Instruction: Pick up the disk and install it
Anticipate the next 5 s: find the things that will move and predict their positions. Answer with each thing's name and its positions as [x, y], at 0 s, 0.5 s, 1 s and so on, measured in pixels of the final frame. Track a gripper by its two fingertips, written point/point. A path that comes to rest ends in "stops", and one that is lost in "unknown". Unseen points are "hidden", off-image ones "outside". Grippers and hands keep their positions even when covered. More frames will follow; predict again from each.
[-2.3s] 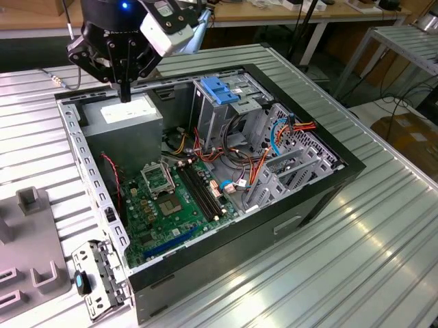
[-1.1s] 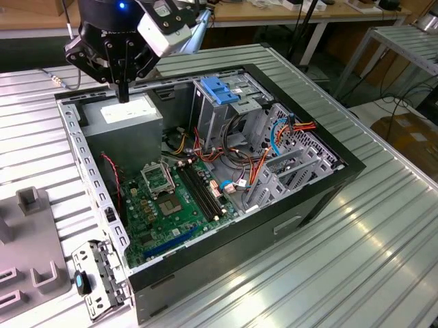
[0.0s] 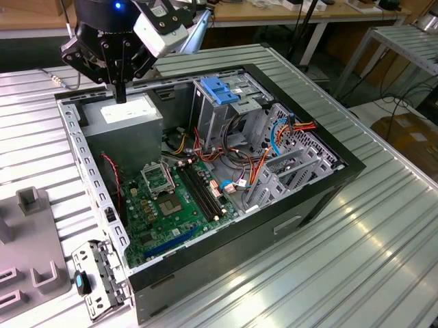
gripper: [124, 103]/[124, 103] [122, 103]/[122, 103] [121, 103]/[120, 103] [120, 104]/[119, 104] [119, 104]/[118, 104] [118, 104]/[117, 104] [116, 104]/[116, 104] [115, 105]/[115, 105] [114, 105]/[113, 105] stops

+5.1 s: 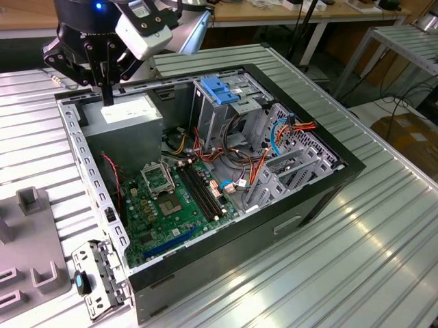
gripper: [111, 106]/[110, 106] [109, 106]/[109, 106] [108, 106]/[108, 106] [106, 107]/[105, 107] [104, 107]/[104, 107] [103, 107]/[103, 107] [102, 108]/[101, 108] [100, 108]/[99, 108] [97, 108]/[96, 109] [95, 109]/[95, 109] [91, 110]/[91, 110]

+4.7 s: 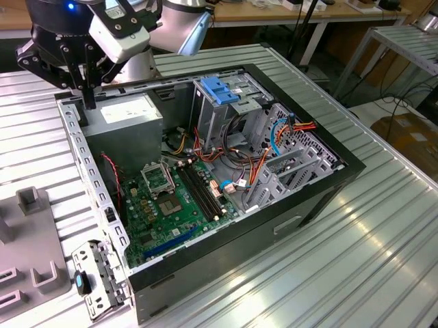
gripper: [94, 109]/[93, 109] [87, 110]/[86, 110] [75, 113]/[74, 113] [62, 115]/[62, 115] [49, 118]/[49, 118] [43, 119]/[42, 119] [39, 120]/[39, 120] [33, 121]/[33, 121] [23, 123]/[22, 123] [12, 126]/[12, 126] [3, 127]/[2, 128]

